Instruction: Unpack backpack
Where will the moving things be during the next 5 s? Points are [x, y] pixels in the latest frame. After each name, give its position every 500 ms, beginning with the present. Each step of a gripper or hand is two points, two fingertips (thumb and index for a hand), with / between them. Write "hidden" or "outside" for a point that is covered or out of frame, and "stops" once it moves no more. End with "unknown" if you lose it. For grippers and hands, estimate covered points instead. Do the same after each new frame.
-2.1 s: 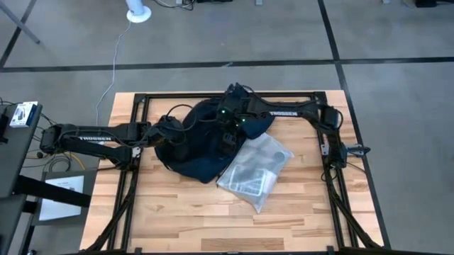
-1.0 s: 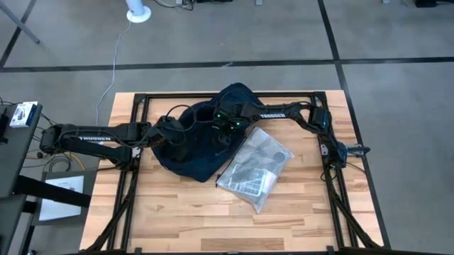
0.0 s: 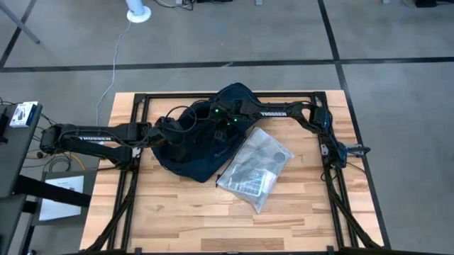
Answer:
black wired headphones: hidden hidden hidden hidden hidden hidden hidden hidden hidden [274, 91] [293, 85]
robot's right gripper: [214, 129]/[215, 125] [217, 132]/[218, 129] [217, 132]/[218, 128] [216, 129]/[217, 124] [216, 132]/[218, 126] [217, 130]/[217, 129] [204, 120]/[204, 120] [213, 97]/[213, 97] [245, 85]/[245, 85] [295, 67]/[295, 67] [312, 63]/[312, 63]

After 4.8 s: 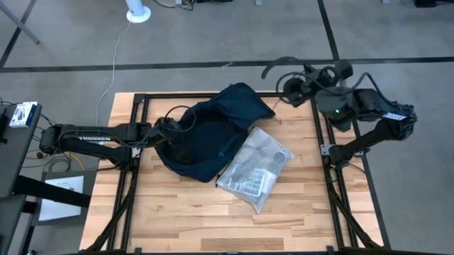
black wired headphones: [289, 82] [299, 89] [298, 105] [297, 115] [297, 121] [297, 125] stops
robot's left gripper: [182, 132]/[187, 140] [183, 132]/[188, 139] [183, 132]/[188, 139] [182, 134]/[187, 142] [183, 135]/[188, 142] [184, 135]/[189, 143] [197, 159]/[199, 167] [200, 177]/[201, 184] stops
robot's right gripper: [306, 65]/[306, 65] [313, 72]/[313, 72] [313, 98]/[313, 97] [307, 109]/[307, 109] [306, 117]/[310, 116] [271, 102]/[278, 98] [228, 124]/[231, 119] [238, 142]/[238, 142] [234, 139]/[234, 139] [223, 131]/[223, 127] [236, 143]/[236, 140]

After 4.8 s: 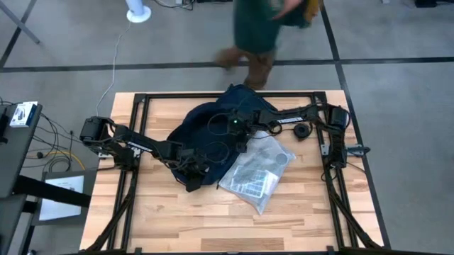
navy blue backpack: [216, 135] [218, 135] [218, 135] [218, 134] [218, 134] [218, 135] [219, 135] [219, 135] [215, 131] [208, 128] [198, 129]
hand on the right: outside outside outside outside outside outside outside outside outside [398, 67]/[402, 73] [306, 58]/[309, 63]
robot's left gripper: [203, 176]/[204, 184] [203, 177]/[203, 185] [203, 176]/[203, 184] [203, 176]/[203, 184] [203, 176]/[203, 184] [203, 175]/[204, 182] [203, 175]/[204, 182] [203, 175]/[204, 182] [203, 175]/[204, 182] [180, 154]/[183, 162] [154, 163]/[158, 171]
robot's right gripper: [232, 140]/[232, 136] [235, 141]/[234, 136] [239, 138]/[239, 129] [238, 131]/[238, 131] [232, 118]/[232, 118] [246, 117]/[246, 117] [271, 84]/[271, 84] [299, 76]/[299, 76] [304, 91]/[304, 91] stops

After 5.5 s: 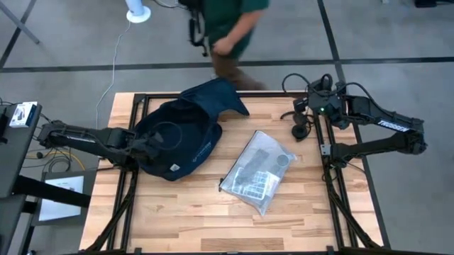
hand on the left: outside outside [54, 2]/[57, 8] [45, 7]/[40, 13] [45, 8]/[39, 12] [46, 7]/[39, 12] [44, 7]/[37, 11] outside outside outside outside
hand on the right: [214, 48]/[217, 54] [184, 69]/[190, 74] [140, 57]/[145, 62] [143, 38]/[148, 43] [147, 40]/[151, 44] [146, 41]/[150, 45] [142, 39]/[147, 43] [115, 56]/[122, 59] [61, 73]/[70, 76] outside outside
robot's left gripper: [164, 154]/[169, 161] [169, 150]/[173, 158] [169, 150]/[173, 158] [169, 149]/[173, 156] [172, 148]/[176, 156] [178, 147]/[181, 154] [194, 138]/[197, 147] [213, 150]/[216, 158] [205, 171]/[207, 180] [203, 180]/[203, 189] [199, 182]/[200, 191]
robot's right gripper: [308, 85]/[308, 85] [306, 91]/[306, 91] [307, 95]/[308, 95] [302, 98]/[310, 94] [296, 104]/[308, 100] [275, 112]/[283, 105] [262, 130]/[268, 121] [259, 148]/[263, 136] [253, 151]/[258, 141] [243, 176]/[247, 166] [229, 188]/[231, 176]

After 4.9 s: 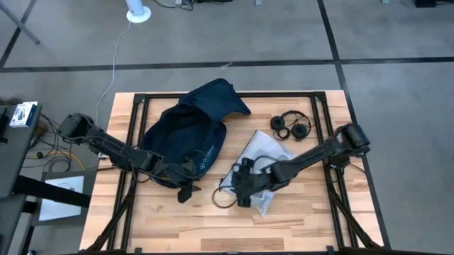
translucent mesh zipper pouch: [258, 172] [258, 172] [260, 171] [264, 169] [254, 185] [245, 195] [241, 184] [240, 186] [237, 186] [235, 182] [235, 179]
robot's left gripper: [200, 181]/[201, 190] [193, 186]/[194, 195] [191, 191]/[192, 200] [193, 185]/[194, 194] [194, 182]/[196, 191] [195, 179]/[197, 188] [206, 180]/[205, 191] [216, 183]/[214, 195] [234, 185]/[231, 199] [234, 185]/[231, 198] [233, 184]/[233, 190]
robot's right gripper: [230, 188]/[232, 176] [225, 193]/[226, 181] [225, 184]/[226, 179] [234, 182]/[234, 182] [239, 180]/[239, 180] [252, 202]/[252, 202] [250, 206]/[250, 206] [246, 201]/[246, 201] [248, 203]/[248, 203] [247, 197]/[247, 197] [245, 195]/[245, 195]

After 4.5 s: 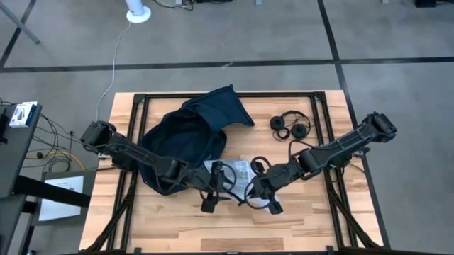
translucent mesh zipper pouch: [235, 182] [235, 179] [235, 176] [238, 161] [231, 166] [234, 163] stops
robot's left gripper: [234, 185]/[231, 198] [233, 184]/[233, 190] [224, 177]/[224, 177] [229, 161]/[229, 161] [228, 165]/[228, 165] [228, 159]/[228, 159] stops
robot's right gripper: [247, 197]/[247, 197] [245, 195]/[245, 195] [256, 186]/[255, 182] [263, 181]/[262, 175] [272, 173]/[272, 169] [261, 175]/[262, 171] [257, 173]/[259, 162] [258, 171]/[260, 158] [246, 169]/[249, 157] [247, 167]/[250, 158] [248, 171]/[251, 163]

